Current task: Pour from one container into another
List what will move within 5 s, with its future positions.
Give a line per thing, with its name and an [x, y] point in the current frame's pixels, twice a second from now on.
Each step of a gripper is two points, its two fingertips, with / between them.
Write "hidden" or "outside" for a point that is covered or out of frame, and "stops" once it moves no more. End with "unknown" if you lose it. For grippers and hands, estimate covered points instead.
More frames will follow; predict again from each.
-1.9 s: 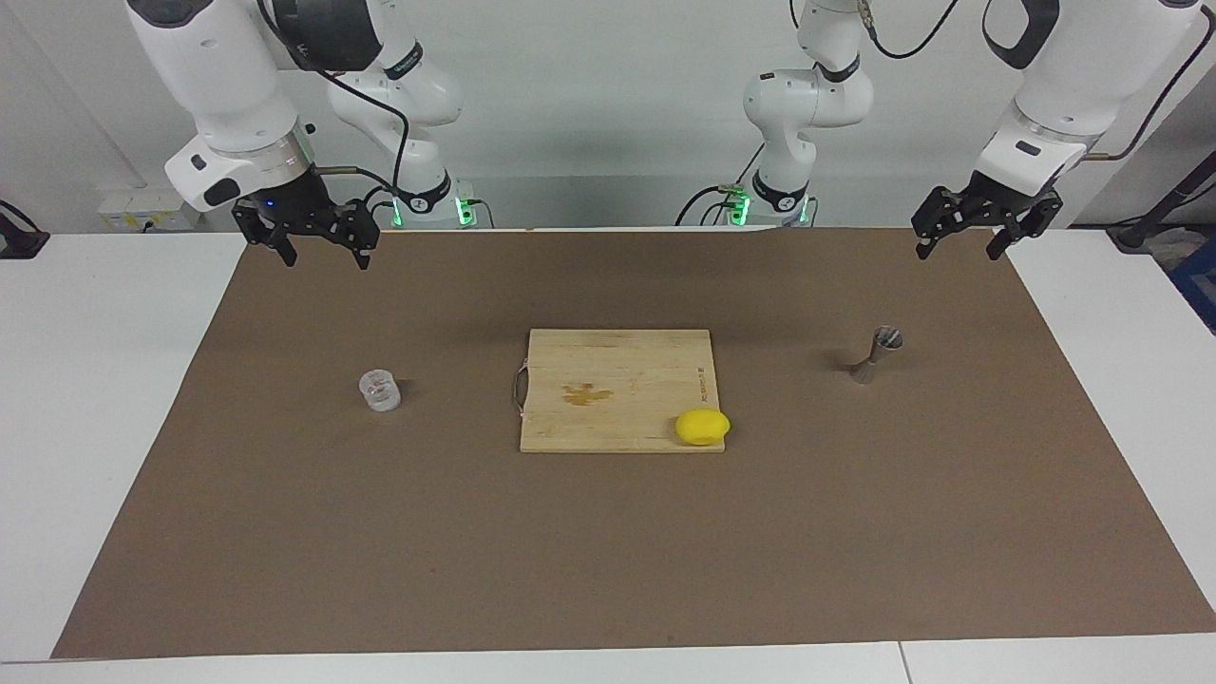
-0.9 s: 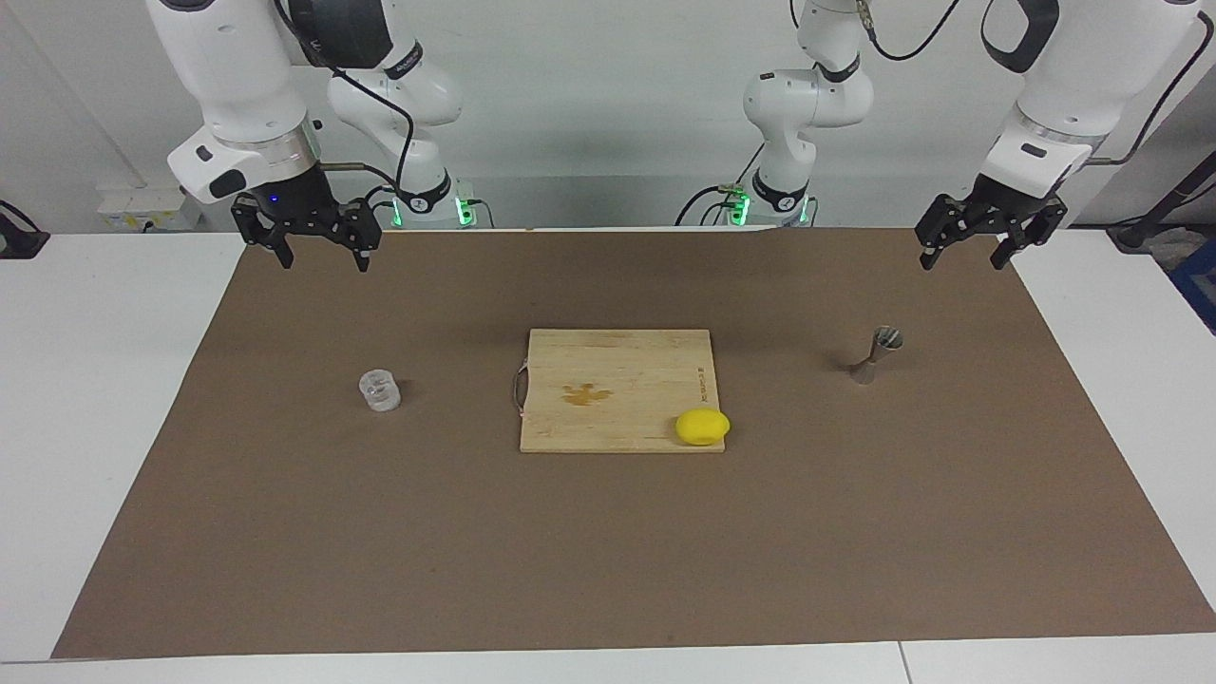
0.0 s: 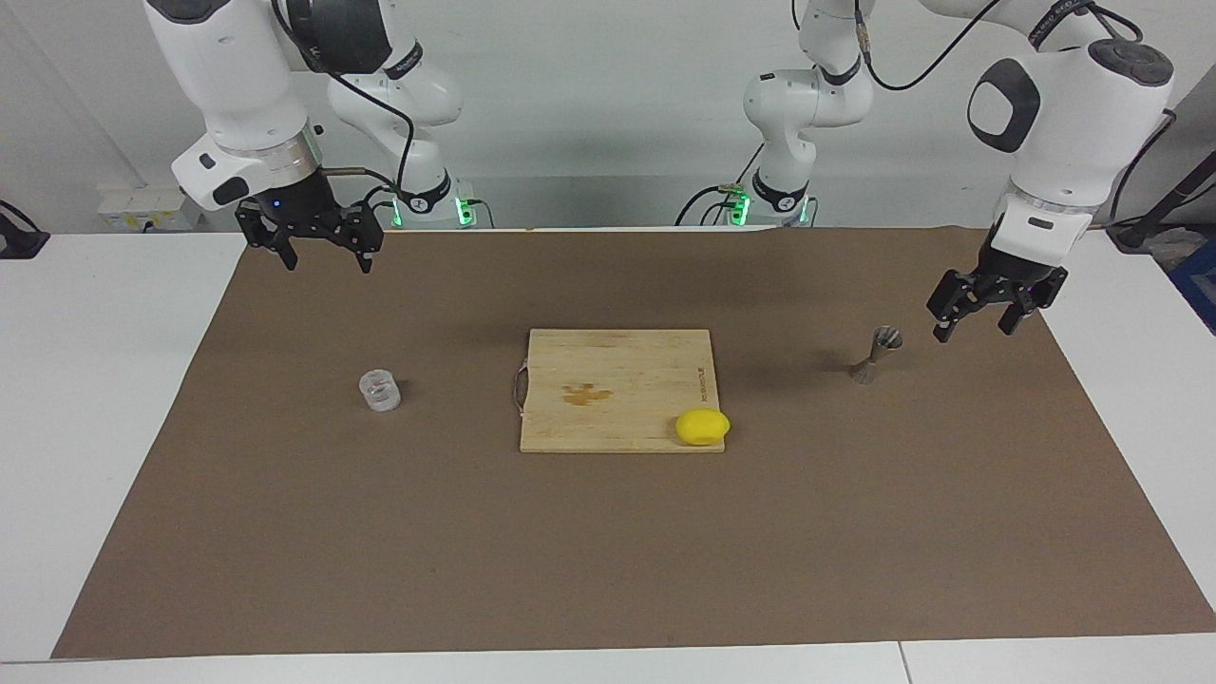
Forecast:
robot's left gripper: [944, 336]/[1004, 329] [924, 321]/[983, 314] [908, 316]/[967, 313] [970, 287]/[1021, 305] [993, 287]/[1032, 329] [989, 291]/[1015, 341] [941, 316]/[967, 361] [918, 323]/[946, 364] [897, 325]/[925, 366] [886, 328]/[914, 369] [881, 324]/[907, 365]

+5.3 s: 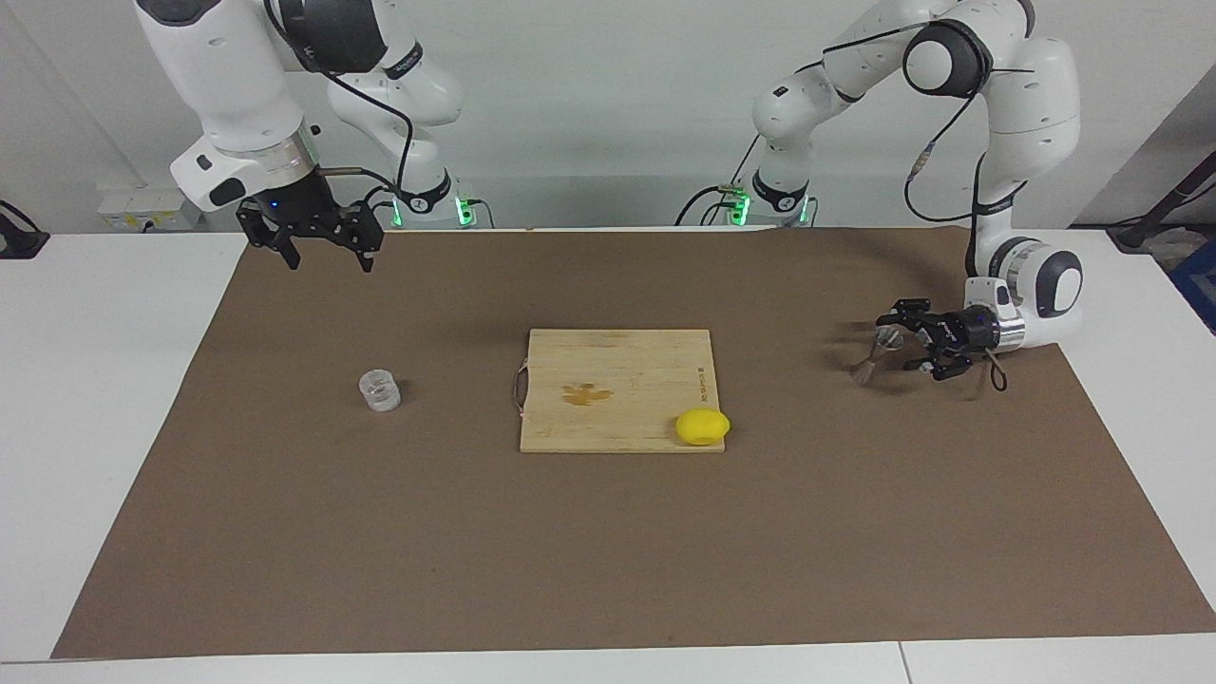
metal jigger: [876, 353] [876, 353] [876, 353] [876, 353] [876, 353] [877, 355] [879, 355] [879, 355] [876, 355] [873, 355] [852, 356]
robot's left gripper: [880, 324]/[906, 365] [870, 325]/[894, 366] [872, 323]/[896, 364] [870, 323]/[893, 365] [870, 329]/[889, 364] [870, 335]/[884, 361] [871, 340]/[881, 358] [869, 344]/[874, 354] [865, 345]/[870, 356] [861, 345]/[866, 356] [843, 345]/[848, 356]

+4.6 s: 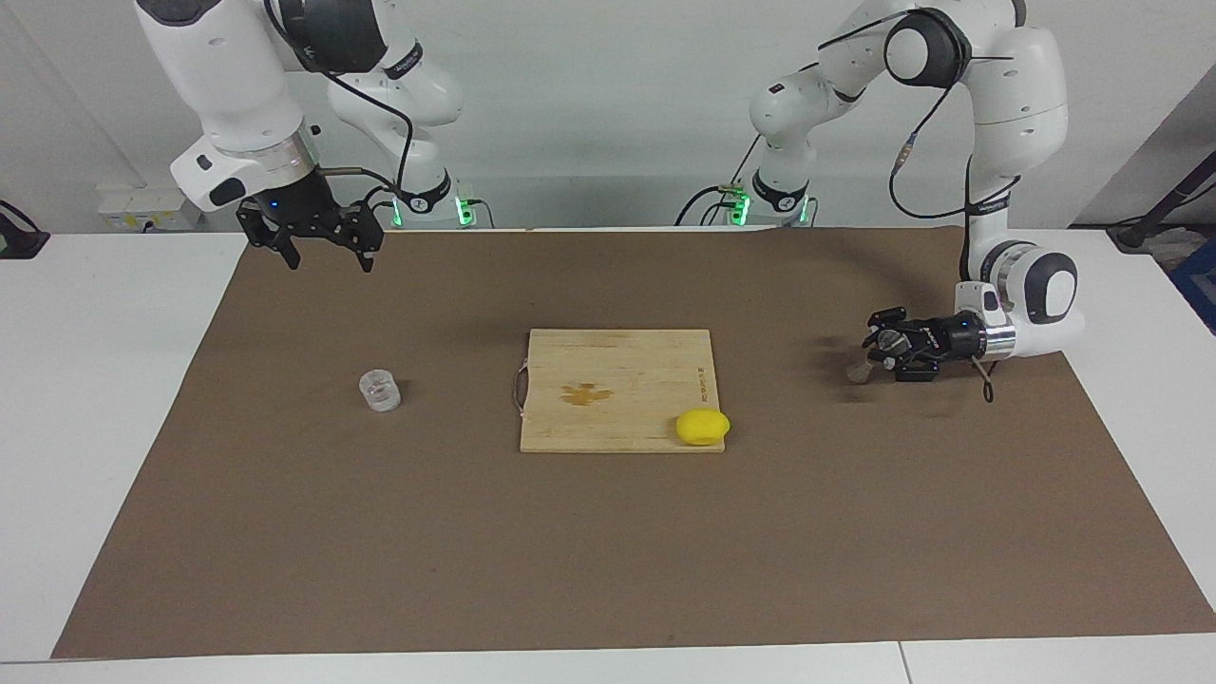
metal jigger: [872, 355] [848, 356] [812, 355] [749, 348] [682, 347] [625, 348] [593, 348] [580, 358] stops
robot's left gripper: [860, 345]/[865, 356] [839, 345]/[844, 355] [801, 337]/[805, 347] [725, 330]/[729, 340] [656, 335]/[660, 346] [597, 340]/[602, 350] [564, 342]/[570, 352] [551, 355]/[556, 365] stops
robot's right gripper: [298, 264]/[366, 267] [298, 264]/[366, 267] [298, 264]/[366, 267] [298, 264]/[366, 267] [298, 264]/[366, 267] [298, 264]/[366, 267] [296, 264]/[364, 267] [292, 263]/[360, 268] [306, 258]/[354, 282] [318, 283]/[332, 326] [326, 334]/[326, 381]

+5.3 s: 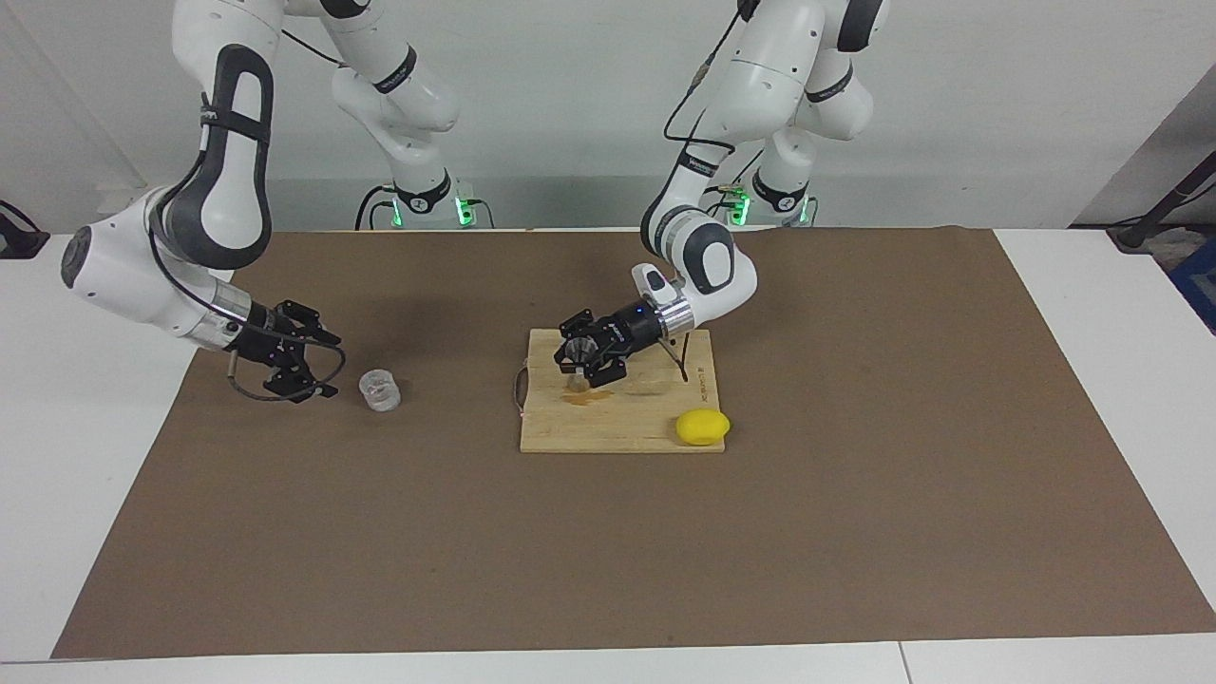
small clear cup: [380, 389] [380, 389] [380, 389] [380, 389] [380, 389] [380, 390] [381, 390] [395, 381] [454, 368] [506, 358] [528, 352]
robot's left gripper: [551, 364]/[557, 374] [550, 350]/[569, 384] [551, 346]/[574, 386] [549, 343]/[571, 382] [547, 340]/[568, 379] [547, 338]/[567, 377] [551, 335]/[571, 375] [558, 331]/[580, 370] [570, 328]/[593, 367] [587, 321]/[611, 360] [620, 321]/[646, 359]
robot's right gripper: [337, 346]/[334, 392] [347, 350]/[344, 394] [356, 366]/[352, 409] [370, 369]/[368, 412] [377, 371]/[374, 412] [387, 375]/[385, 413] [389, 384]/[387, 407] [406, 371]/[403, 396] [465, 362]/[462, 387] [511, 353]/[509, 378] [533, 345]/[534, 370]

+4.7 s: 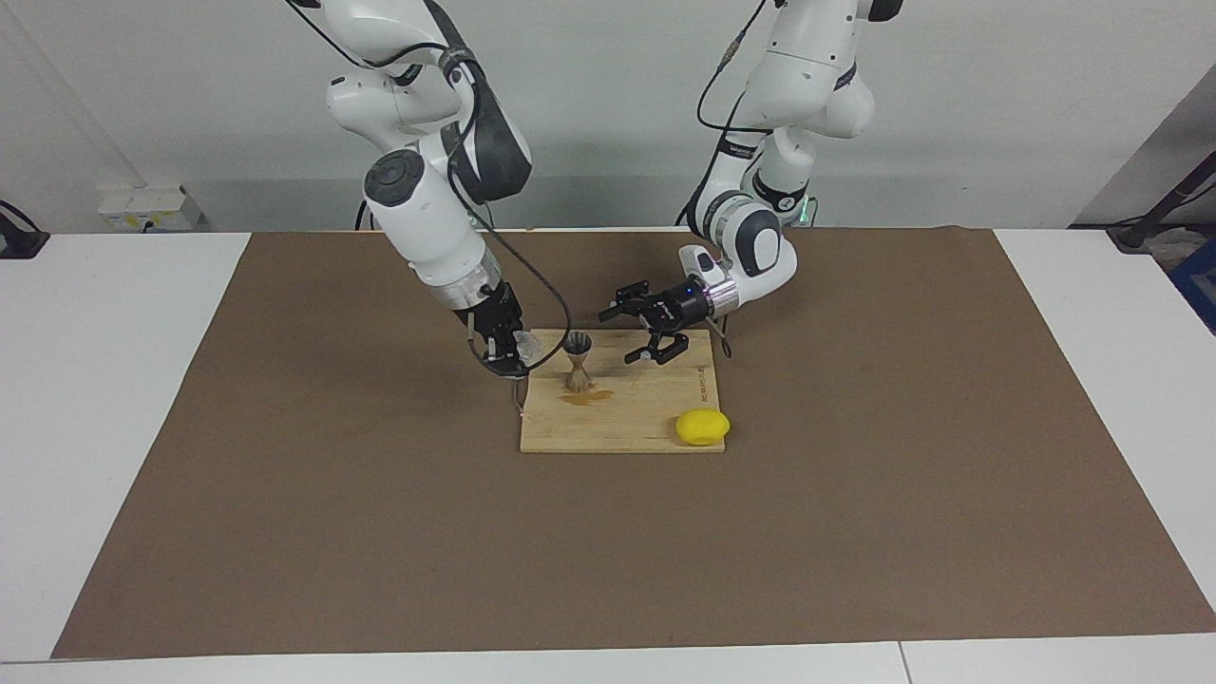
small clear cup: [524, 353] [530, 351] [535, 343] [540, 336] [540, 332] [541, 330] [541, 331] [538, 339] [523, 350] [469, 364] [406, 380]
robot's left gripper: [601, 322]/[626, 360] [645, 320]/[671, 357] [714, 318]/[741, 352] [803, 302]/[827, 335] [873, 289]/[891, 328] [897, 279]/[914, 325] [885, 275]/[912, 323] [888, 268]/[929, 312] [884, 261]/[937, 291] [881, 235]/[941, 254] [886, 219]/[948, 228]
robot's right gripper: [524, 348]/[522, 374] [534, 345]/[536, 369] [543, 341]/[548, 363] [543, 333]/[554, 354] [541, 329]/[553, 348] [542, 327]/[556, 346] [545, 325]/[557, 345] [542, 332]/[549, 355] [537, 340]/[539, 365] [472, 362]/[469, 388] [415, 372]/[411, 397]

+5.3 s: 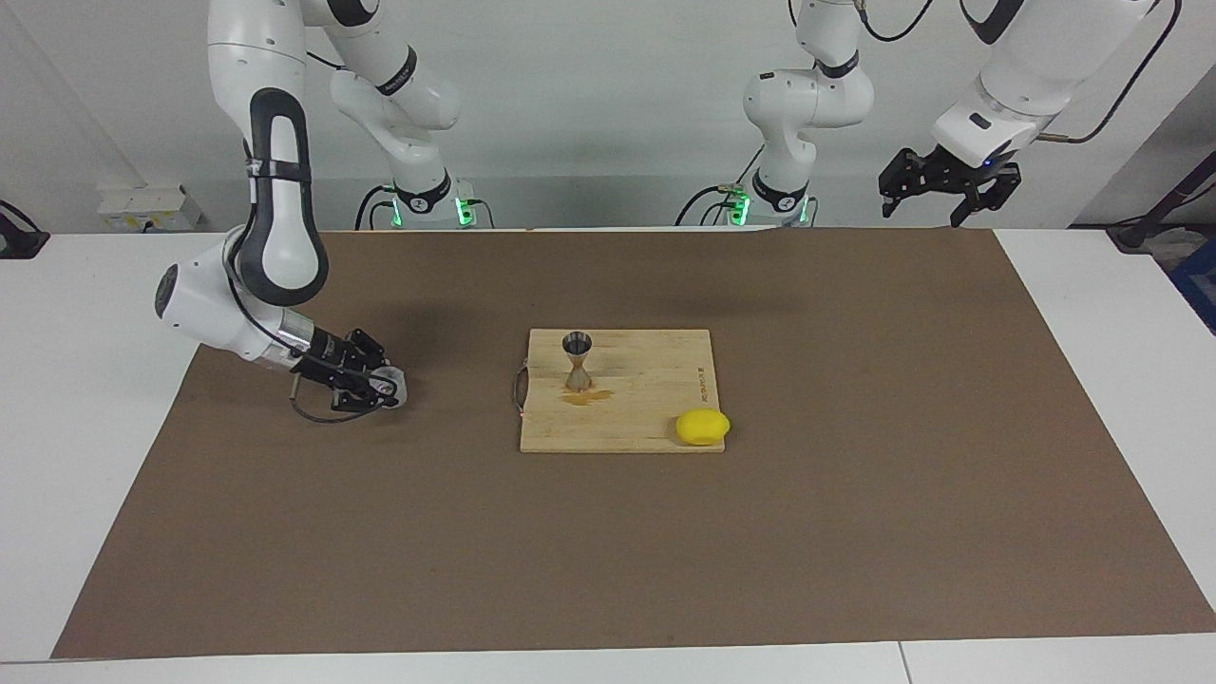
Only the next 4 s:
robot's left gripper: [890, 212]/[953, 221] [899, 213]/[962, 220] [894, 213]/[957, 220] [899, 226]/[962, 230] [900, 246]/[962, 248] [900, 249]/[960, 246] [906, 249]/[966, 245] stops
robot's right gripper: [399, 379]/[395, 403] [388, 375]/[382, 409] [371, 363]/[366, 406] [370, 350]/[392, 382] [384, 355]/[433, 370] [344, 305]/[403, 315] [288, 270]/[353, 281] [293, 267]/[359, 275] [301, 265]/[367, 273]

